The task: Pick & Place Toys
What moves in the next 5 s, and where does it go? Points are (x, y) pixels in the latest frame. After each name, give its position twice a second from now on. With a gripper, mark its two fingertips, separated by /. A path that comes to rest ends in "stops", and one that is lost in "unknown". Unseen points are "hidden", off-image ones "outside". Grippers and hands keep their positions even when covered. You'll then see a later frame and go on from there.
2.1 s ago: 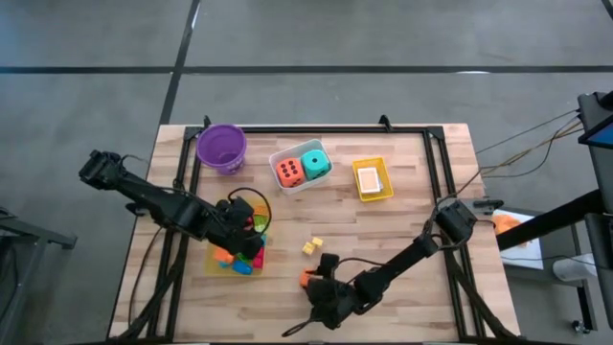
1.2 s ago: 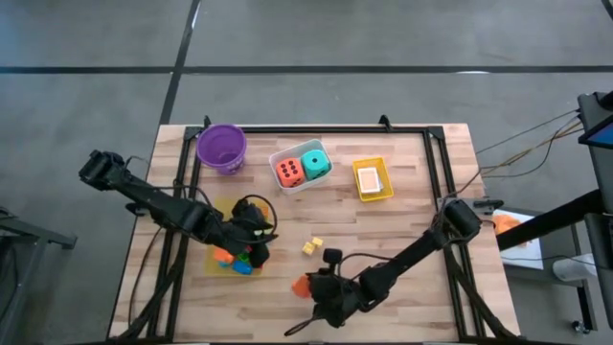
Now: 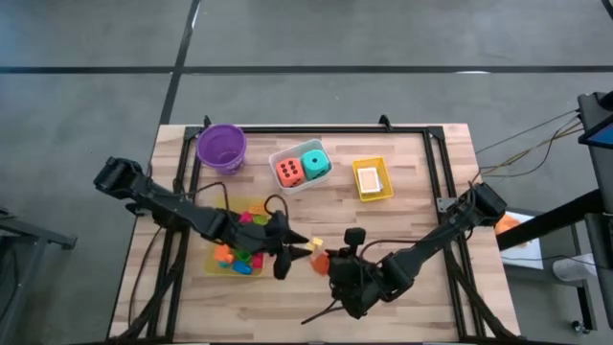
orange toy block: (321, 264) (318, 270) (315, 289) (305, 280) (297, 266) (298, 266) (298, 266) (291, 250) (244, 206) hidden hidden
robot's left gripper: (309, 243)/(311, 254) (308, 250)/(310, 268) (313, 268)/(299, 290) (313, 270)/(297, 293) (314, 265)/(302, 286) (311, 271)/(306, 279) (310, 272)/(306, 279) (300, 257)/(299, 264) (247, 210)/(252, 213) (235, 203)/(242, 207) (234, 206)/(240, 210)
robot's right gripper: (326, 252)/(326, 251) (323, 255)/(323, 255) (320, 274)/(320, 274) (311, 265)/(311, 265) (304, 253)/(304, 253) (303, 254)/(303, 254) (304, 258)/(305, 252) (315, 267)/(319, 246) (334, 262)/(338, 243) (333, 266)/(337, 247) (332, 266)/(336, 248)

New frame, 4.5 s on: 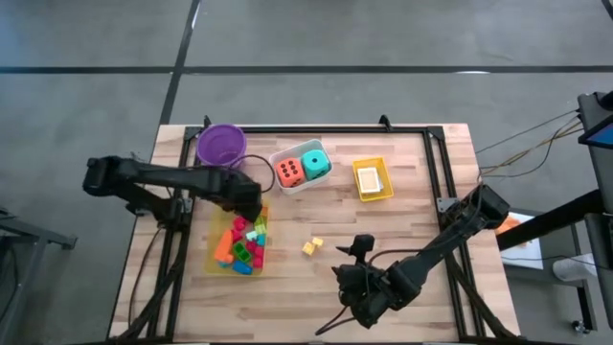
robot's left gripper: (235, 203)/(242, 207) (234, 206)/(240, 210) (234, 212)/(239, 216) (234, 213)/(240, 217) (233, 212)/(243, 219) (228, 208)/(244, 220) (241, 211)/(258, 225) (284, 231)/(293, 253) (306, 234)/(309, 258) (302, 235)/(306, 258) (306, 240)/(310, 263)
robot's right gripper: (333, 266)/(337, 247) (332, 266)/(336, 248) (331, 267)/(335, 248) (331, 267)/(334, 248) (331, 267)/(334, 249) (331, 267)/(334, 249) (331, 267)/(335, 248) (352, 248)/(358, 230) (376, 242)/(381, 223) (375, 260)/(373, 240) (374, 260)/(373, 239)

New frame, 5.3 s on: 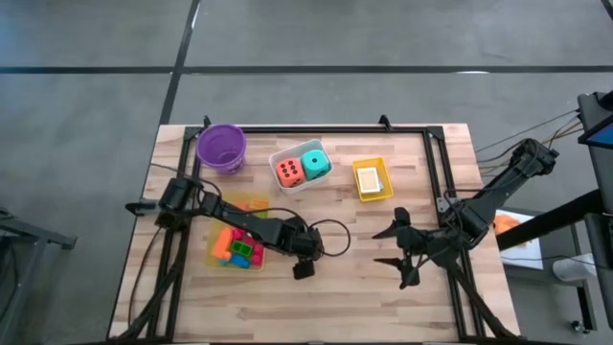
robot's left gripper: (306, 239)/(311, 261) (302, 241)/(314, 259) (299, 244)/(308, 254) (301, 245)/(305, 252) (292, 237)/(295, 244) (260, 227)/(264, 234) (248, 232)/(253, 238) (251, 235)/(255, 241) (251, 235)/(255, 241) (246, 228)/(260, 244) (301, 241)/(303, 262)

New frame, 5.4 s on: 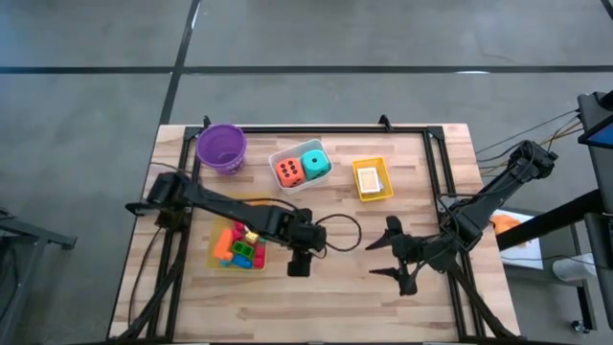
robot's left gripper: (311, 242)/(311, 258) (321, 238)/(319, 252) (317, 234)/(315, 248) (317, 234)/(316, 248) (315, 237)/(315, 246) (318, 241)/(318, 247) (314, 238)/(314, 243) (265, 222)/(267, 226) (242, 233)/(245, 237) stops

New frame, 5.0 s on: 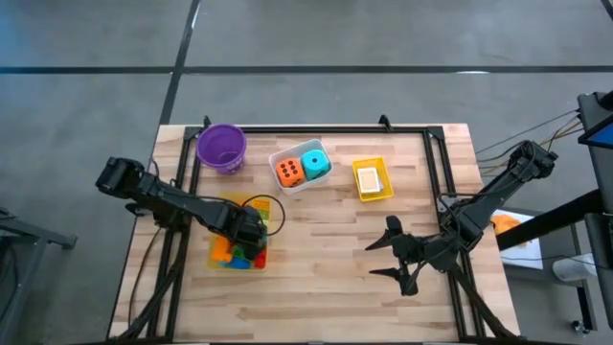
robot's left gripper: (244, 235)/(247, 239) (240, 234)/(252, 245) (247, 233)/(259, 245) (263, 223)/(264, 225) (273, 228)/(273, 229) (265, 211)/(265, 213) (259, 194)/(259, 195) (257, 204)/(256, 206) (254, 207)/(254, 208) (247, 204)/(247, 205) (248, 207)/(247, 208)
robot's right gripper: (369, 272)/(366, 251) (369, 272)/(366, 251) (369, 272)/(366, 251) (365, 252)/(364, 249) (364, 248)/(364, 247) (387, 237)/(387, 236) (386, 214)/(386, 212) (389, 213)/(389, 212) (392, 216)/(391, 215) stops

